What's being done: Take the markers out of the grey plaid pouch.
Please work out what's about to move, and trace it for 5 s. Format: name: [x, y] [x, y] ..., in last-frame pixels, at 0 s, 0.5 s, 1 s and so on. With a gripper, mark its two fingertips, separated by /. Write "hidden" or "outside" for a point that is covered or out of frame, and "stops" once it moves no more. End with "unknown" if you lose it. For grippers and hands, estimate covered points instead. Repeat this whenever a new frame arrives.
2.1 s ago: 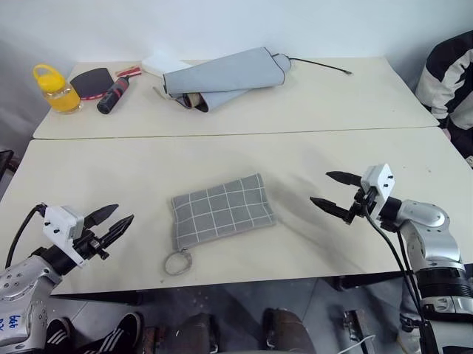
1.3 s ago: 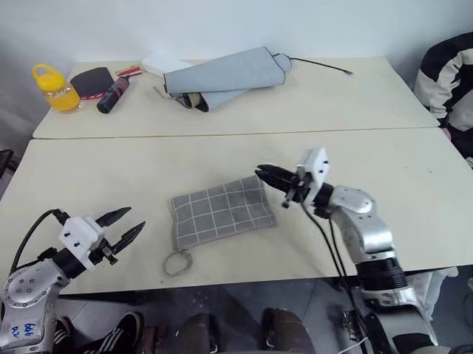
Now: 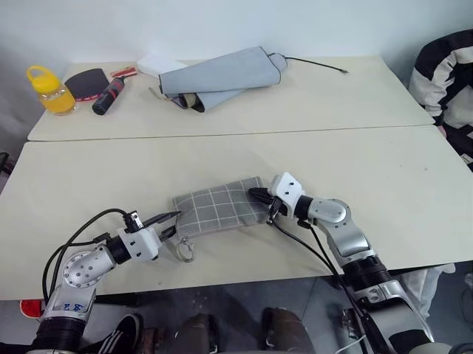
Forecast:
grey plaid pouch: [222, 207] [223, 204] [231, 190] [236, 179] [233, 182] [217, 188] [220, 186] [229, 185] [236, 186] [244, 186] [252, 185]
left gripper: [181, 212]/[178, 226] [186, 210]/[183, 215] [195, 196]/[193, 201] [204, 186]/[202, 192] [200, 191]/[198, 196] [179, 199]/[178, 205] [179, 198]/[179, 204] [185, 197]/[187, 203] [194, 196]/[196, 201] [204, 194]/[206, 199] [214, 198]/[217, 203]
right gripper: [249, 189]/[248, 192] [251, 186]/[250, 190] [240, 189]/[232, 201] [223, 211]/[214, 224] [235, 208]/[232, 213] [283, 182]/[280, 187] [278, 167]/[273, 180] [266, 153]/[261, 170] [248, 169]/[244, 181] [230, 186]/[227, 192] [234, 189]/[232, 194]

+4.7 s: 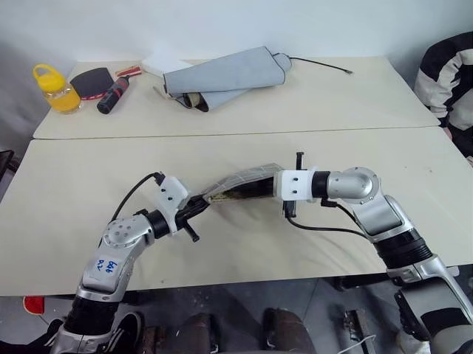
grey plaid pouch: [246, 184] [256, 186] [267, 187] [279, 188] [279, 188] [279, 187] [279, 187] [279, 187] [280, 188] [284, 190] [287, 191]
left gripper: [208, 195]/[211, 200] [219, 200]/[222, 204] [230, 205]/[233, 209] [245, 211]/[248, 214] [247, 208]/[250, 212] [249, 206]/[251, 209] [248, 206]/[250, 209] [248, 205]/[250, 208] [249, 206]/[251, 209] [252, 205]/[254, 209] [255, 203]/[257, 207]
right gripper: [227, 190]/[225, 194] [239, 189]/[236, 195] [251, 188]/[248, 195] [261, 190]/[259, 197] [260, 191]/[259, 198] [260, 191]/[259, 198] [263, 190]/[258, 197] [263, 188]/[260, 197] [262, 189]/[260, 199] [265, 191]/[263, 200] [270, 193]/[267, 201]

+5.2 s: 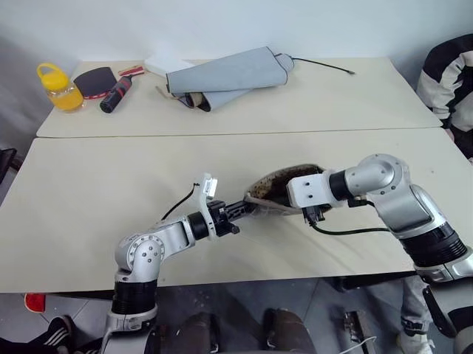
grey plaid pouch: [288, 191] [283, 184] [276, 180] [256, 164] [225, 158] [228, 159] [246, 170] [263, 182] [280, 192] [281, 193] [285, 196]
green highlighter: hidden hidden [274, 177] [271, 167] [325, 144] [326, 174] hidden hidden hidden hidden [326, 174]
left gripper: [256, 201]/[258, 205] [251, 195]/[253, 198] [243, 192]/[246, 195] [216, 167]/[220, 172] [182, 167]/[186, 171] [187, 168]/[191, 173] [207, 179]/[211, 183] [228, 192]/[232, 195] [247, 200]/[250, 203] [248, 199]/[251, 202] [251, 201]/[254, 204]
right gripper: [272, 193]/[269, 201] [271, 185]/[268, 191] [269, 169]/[266, 185] [272, 157]/[271, 176] [324, 138]/[320, 150] [327, 168]/[316, 188] [306, 157]/[294, 176] [283, 175]/[277, 187] [263, 190]/[262, 198] [265, 191]/[264, 200] [266, 195]/[265, 203]

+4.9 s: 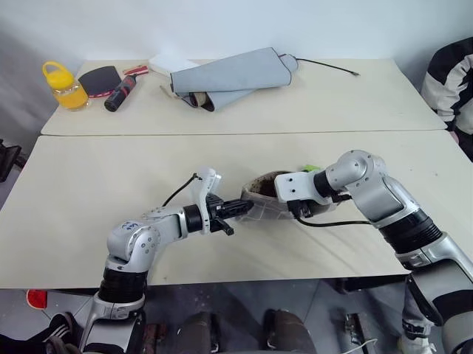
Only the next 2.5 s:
grey plaid pouch: [285, 196] [285, 196] [285, 188] [228, 135] [212, 146] [217, 156]
black and red marker: hidden hidden [276, 190] [267, 156] [292, 180] [299, 193]
left gripper: [251, 201]/[254, 204] [251, 201]/[253, 204] [248, 191]/[251, 195] [195, 150]/[199, 153] [183, 169]/[189, 172] [180, 168]/[197, 180]
right gripper: [266, 195]/[265, 204] [267, 195]/[266, 201] [274, 186]/[271, 192] [273, 152]/[269, 164] [296, 177]/[293, 185] [298, 177]/[290, 198]

